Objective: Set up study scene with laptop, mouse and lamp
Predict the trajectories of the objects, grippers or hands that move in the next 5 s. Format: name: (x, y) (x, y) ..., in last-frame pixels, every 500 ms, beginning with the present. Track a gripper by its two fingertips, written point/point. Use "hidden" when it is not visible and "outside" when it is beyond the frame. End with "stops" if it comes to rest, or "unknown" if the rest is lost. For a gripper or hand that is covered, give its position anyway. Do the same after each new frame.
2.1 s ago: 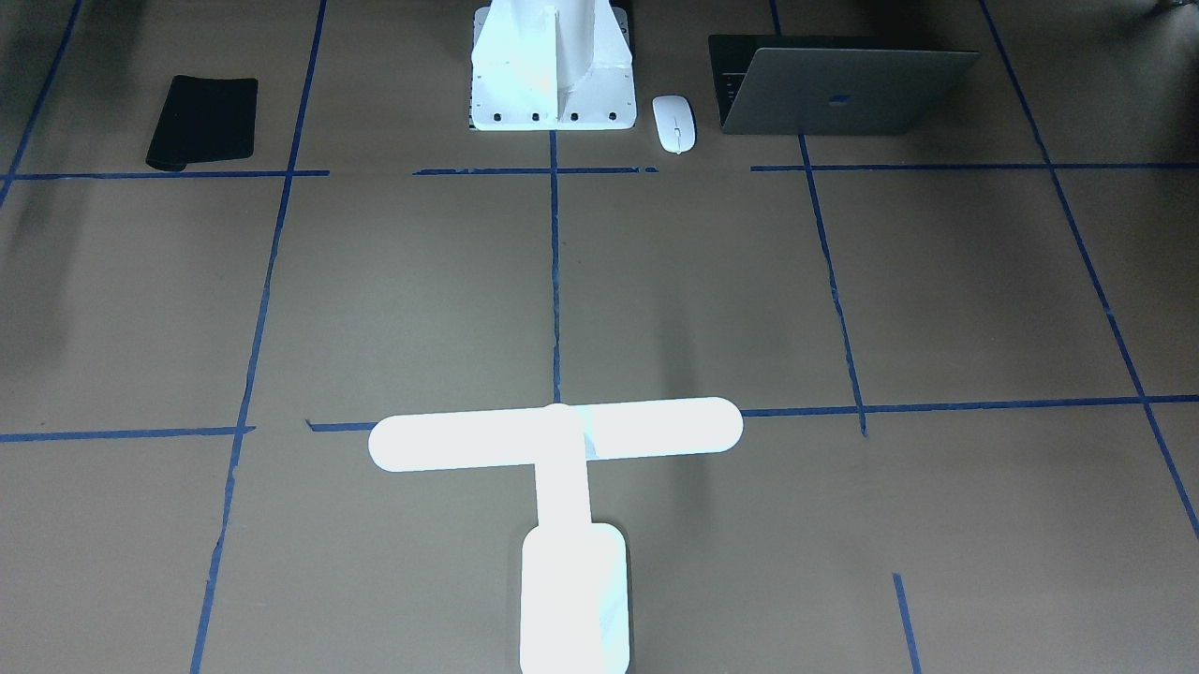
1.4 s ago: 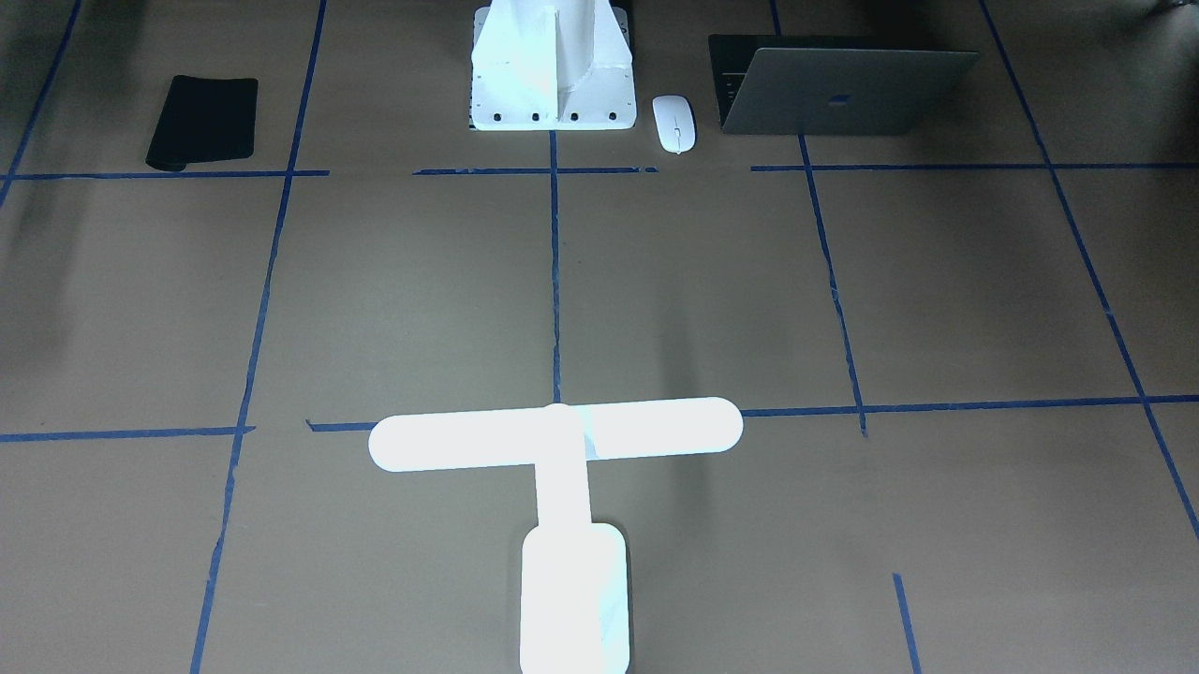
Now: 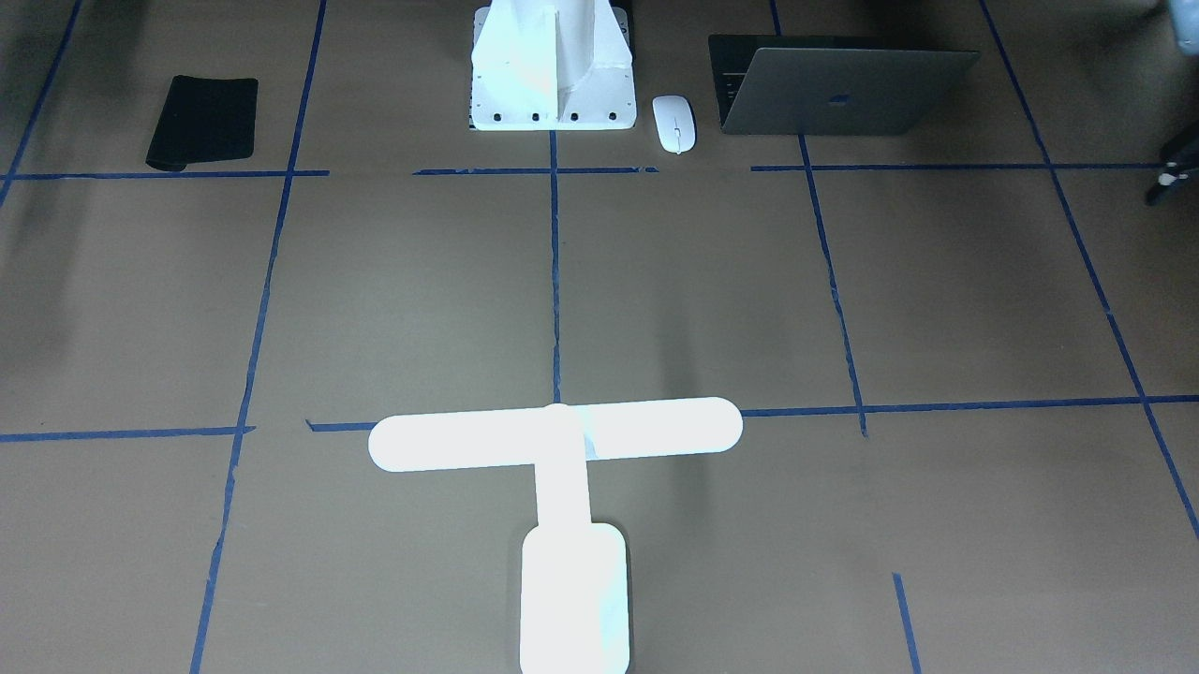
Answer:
grey laptop: (836, 86) (836, 86) (836, 86) (836, 86) (836, 86) (827, 77) (817, 66) (818, 72) (865, 110) (853, 166) (803, 239)
robot's left gripper: outside/(1149, 203) (1070, 215)/(1009, 164) (940, 134)/(900, 73) (867, 95)/(844, 33) (852, 89)/(835, 28) (845, 83)/(832, 32) (832, 62)/(831, 56) (839, 60)/(838, 56) (875, 91)/(874, 87) (861, 149)/(861, 145) (816, 234)/(816, 230)

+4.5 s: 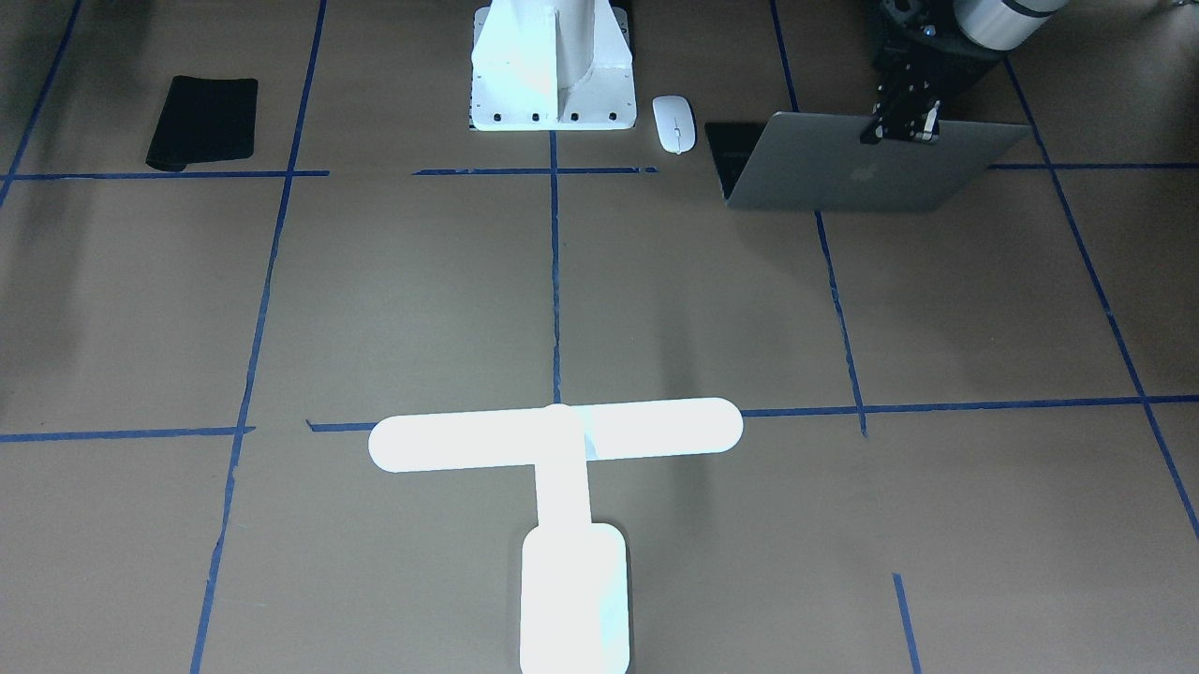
grey laptop: (856, 161) (806, 234) (757, 307) (710, 348) (665, 366) (644, 374) stops
robot's left gripper: (863, 144)/(863, 140) (820, 228)/(819, 224) (757, 309)/(756, 305) (680, 358)/(679, 354) (631, 403)/(631, 399) (629, 413)/(627, 391) (664, 400)/(653, 333) (754, 380)/(731, 307) (883, 331)/(841, 264) (1000, 280)/(926, 239) (1092, 231)/(1010, 212)

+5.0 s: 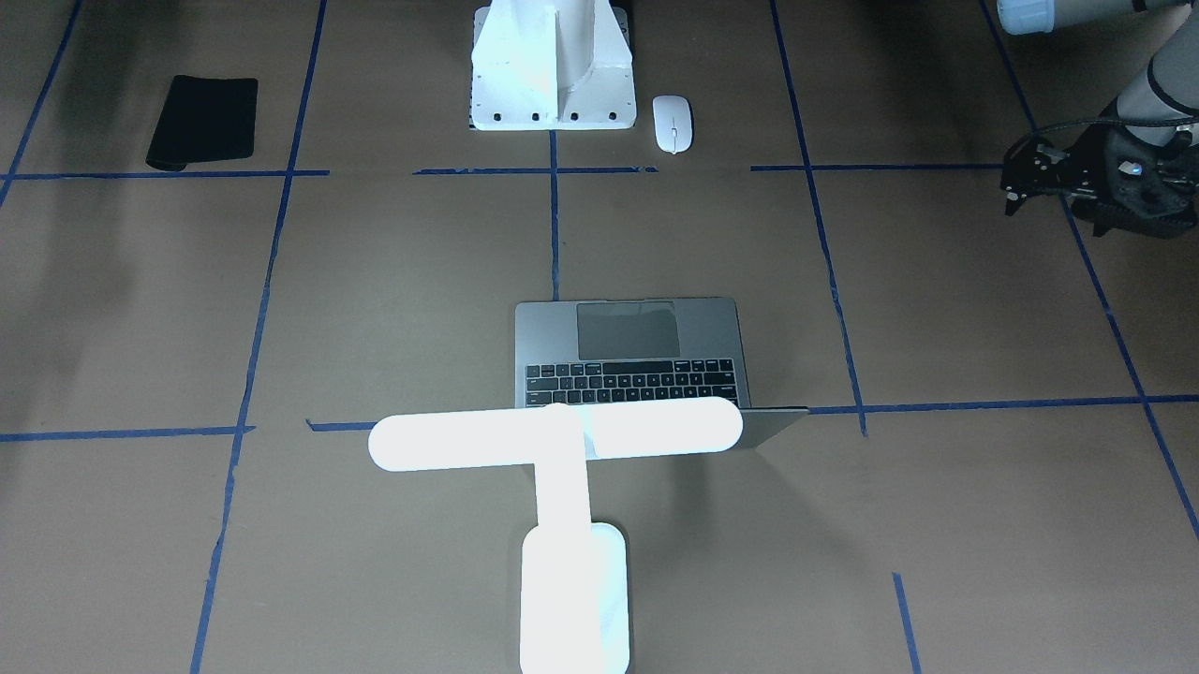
black mouse pad: (204, 122) (204, 122) (204, 122) (204, 122) (204, 122) (204, 122) (205, 122) (213, 126) (220, 130) (231, 151) (248, 194)
robot's left gripper: (1091, 231)/(1010, 213) (1109, 219)/(1028, 204) (1114, 214)/(1033, 200) (1114, 212)/(1033, 197) (1114, 212)/(1033, 197) (1114, 212)/(1033, 197) (1117, 208)/(1035, 193) (1122, 200)/(1039, 186) stops
robot's right gripper: outside (9, 149)/outside (79, 139)/(18, 148) (110, 142)/(52, 150) (163, 152)/(106, 156) (189, 149)/(134, 151) (175, 146)/(128, 146) (175, 150)/(159, 150) (171, 151)/(171, 151) (189, 170)/(188, 170) (200, 215)/(199, 215)

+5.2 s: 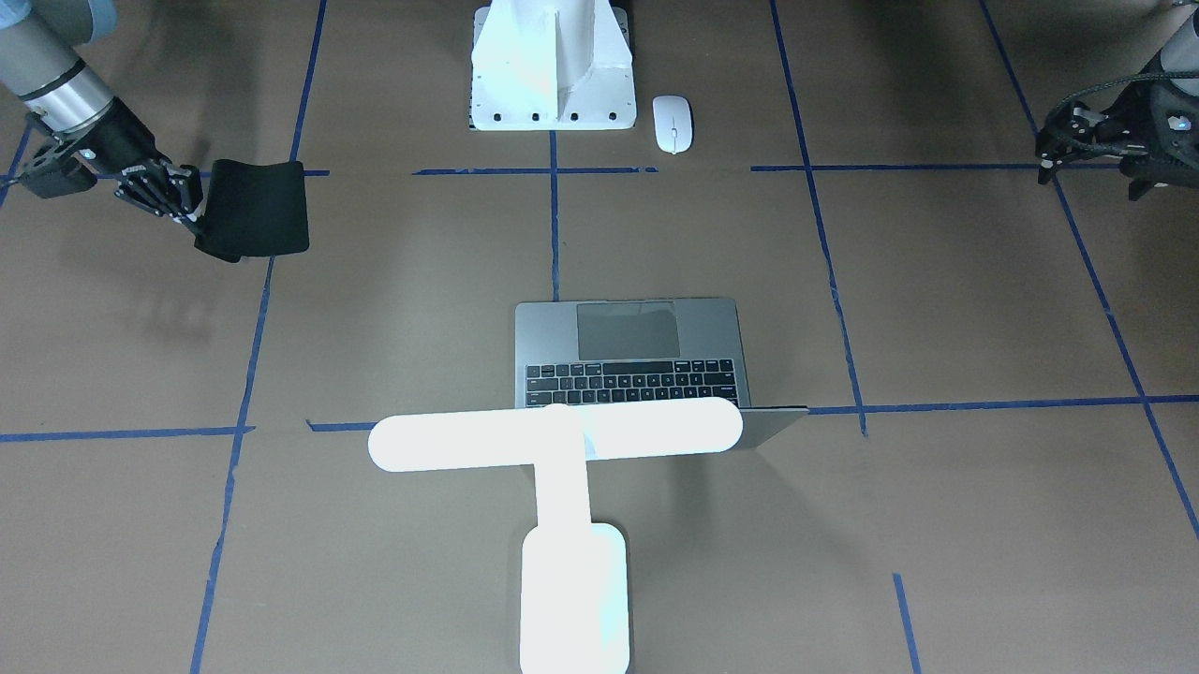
black mouse pad: (253, 208) (311, 266) (369, 325) (414, 373) (419, 388) (423, 401) stops
robot's left gripper: (1126, 195)/(1042, 181) (1125, 194)/(1042, 180) (1125, 192)/(1041, 177) (1125, 192)/(1041, 177) (1116, 190)/(1034, 174) (1111, 189)/(1029, 172) (1029, 181)/(953, 159) (930, 181)/(861, 164) (830, 171)/(766, 162) (741, 129)/(684, 123) (707, 121)/(652, 116)
robot's right gripper: (206, 234)/(205, 234) (246, 299)/(245, 299) (324, 358)/(323, 358) (378, 421)/(377, 420) (369, 433)/(366, 433) (345, 432)/(287, 426) (200, 412)/(126, 419) (22, 374)/outside outside outside outside

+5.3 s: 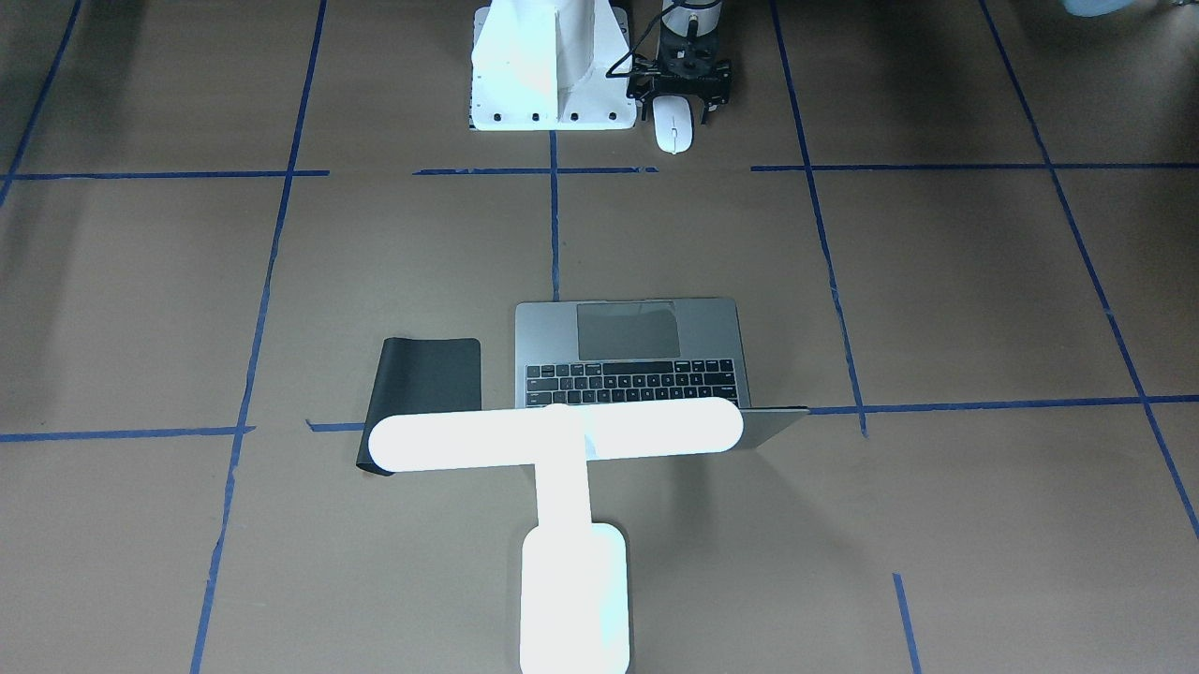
white computer mouse: (673, 124) (673, 124) (673, 124) (673, 124) (668, 130) (663, 137) (651, 150) (600, 203) (537, 258) (458, 317) (406, 356)
robot's left gripper: (698, 127)/(644, 123) (695, 127)/(641, 124) (696, 128)/(643, 125) (693, 131)/(646, 129) (686, 131)/(650, 129) (684, 134)/(649, 132) (671, 156)/(633, 154) (629, 199)/(587, 198) (556, 265)/(511, 266) (461, 328)/(414, 331) (421, 361)/(374, 367)

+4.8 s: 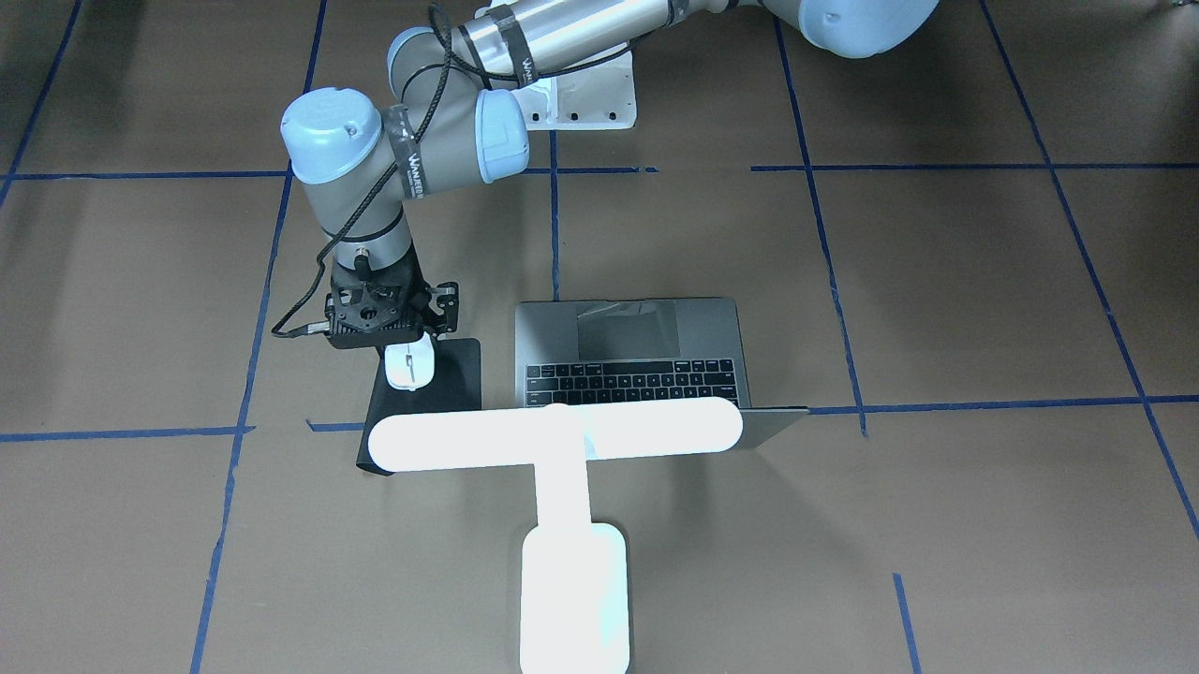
robot's left gripper: (435, 352)/(388, 357) (412, 368)/(365, 375) (413, 361)/(363, 367) (406, 350)/(338, 355) (411, 336)/(338, 338) (508, 317)/(438, 313) (654, 301)/(586, 288) (833, 312)/(762, 286) (1053, 309)/(976, 279) outside/(1135, 225) outside

